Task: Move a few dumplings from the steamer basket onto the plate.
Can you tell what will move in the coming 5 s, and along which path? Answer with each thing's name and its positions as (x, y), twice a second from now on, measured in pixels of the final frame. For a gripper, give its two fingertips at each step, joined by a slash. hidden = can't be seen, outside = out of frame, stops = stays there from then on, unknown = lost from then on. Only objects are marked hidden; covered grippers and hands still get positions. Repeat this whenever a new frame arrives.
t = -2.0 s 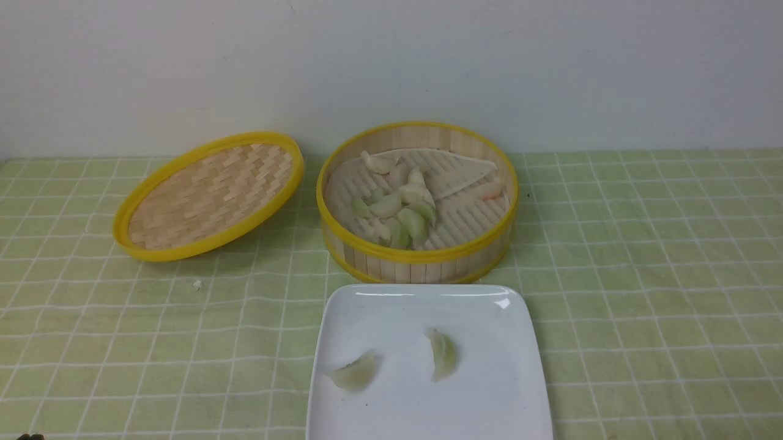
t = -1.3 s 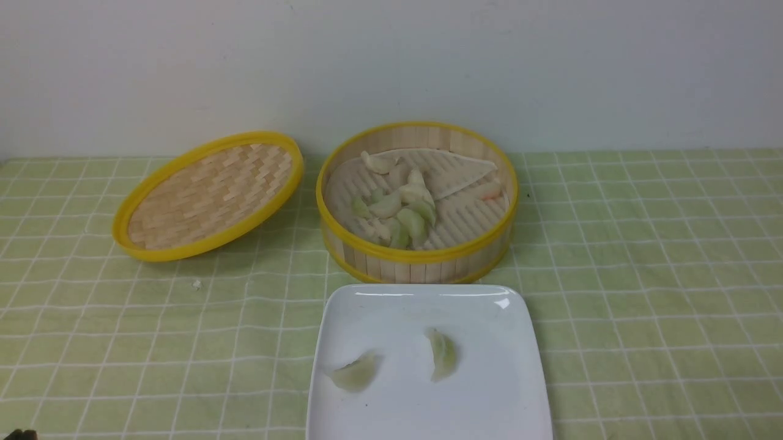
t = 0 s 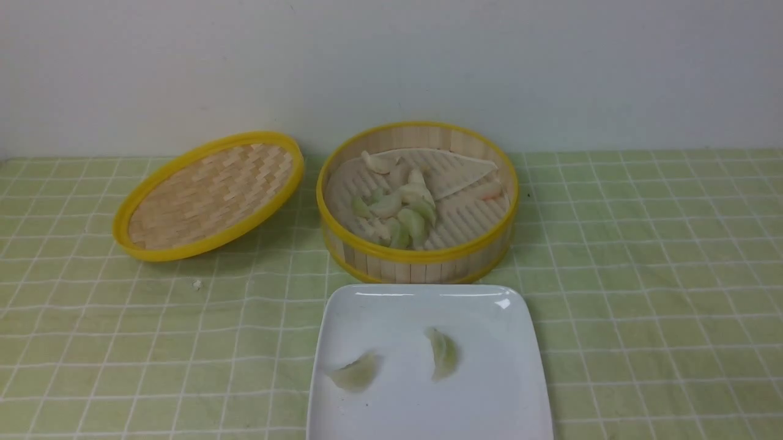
green dumpling: (398, 233) (398, 233) (398, 233) (398, 233) (398, 233) (398, 233) (398, 233) (391, 232) (382, 213) (368, 176) hidden
robot's left gripper: outside (187, 215)/(187, 215) (345, 192)/(345, 192) (367, 213)/(396, 226) (380, 237)/(387, 240) (379, 207)/(379, 207) (379, 207)/(393, 212) (372, 234)/(408, 241) (385, 205)/(401, 209) (372, 157)/(390, 161) (366, 374)/(382, 382)

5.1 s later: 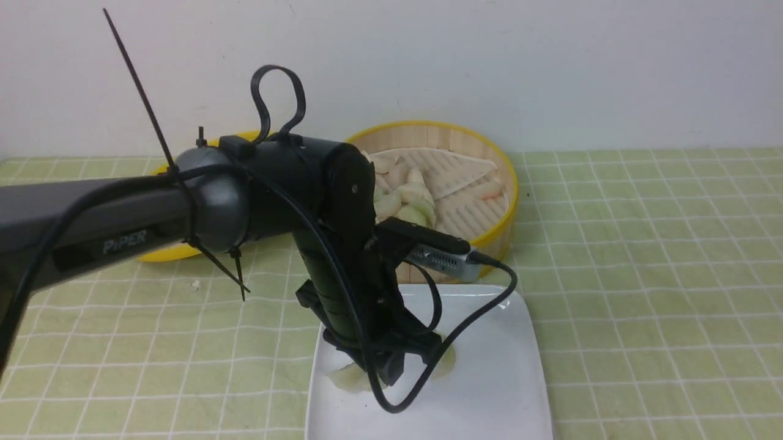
pale pink dumpling: (416, 196) (416, 196) (416, 196) (416, 196) (417, 194) (418, 192) (432, 190) (449, 195) (465, 299) (466, 367) (466, 395)
green dumpling: (423, 211) (423, 211) (423, 211) (423, 211) (425, 211) (427, 209) (444, 198) (461, 202) (482, 319) (486, 402) (488, 435)
robot's left gripper: (378, 369)/(393, 377) (390, 329)/(418, 344) (307, 280)/(307, 280) (156, 336)/(156, 336) (76, 368)/(76, 368) (69, 362)/(69, 362) (77, 342)/(77, 342) (80, 336)/(80, 336) (82, 317)/(82, 317) (83, 315)/(83, 315) (85, 307)/(85, 307)
robot's right gripper: outside (764, 288)/(764, 288) (575, 169)/(577, 169) (433, 184)/(454, 177) (421, 212)/(443, 206) (429, 219)/(438, 216) (447, 150)/(457, 147) (466, 199)/(477, 197) (487, 408)/(499, 401) (460, 396)/(502, 375) (639, 204)/(642, 202)

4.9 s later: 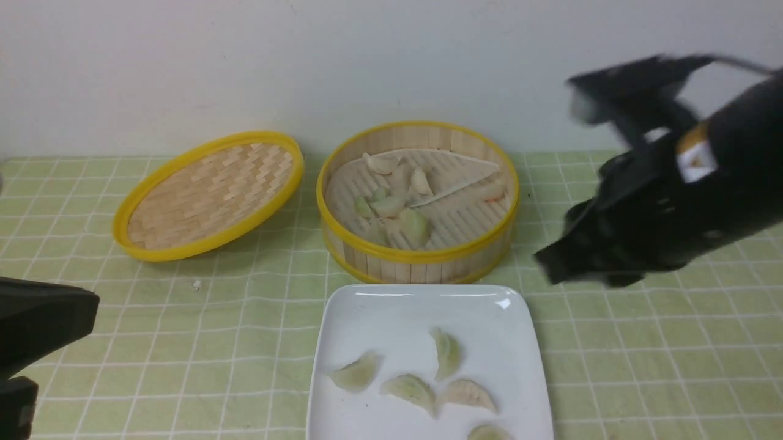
robot's left gripper: (84, 311)/(84, 311) (105, 235)/(105, 235) (93, 245)/(93, 245) (15, 350)/(15, 350) (24, 348)/(24, 348) (40, 408)/(40, 408) outside stops
robot's right gripper: (548, 276)/(563, 269) outside outside outside outside outside outside outside outside outside outside

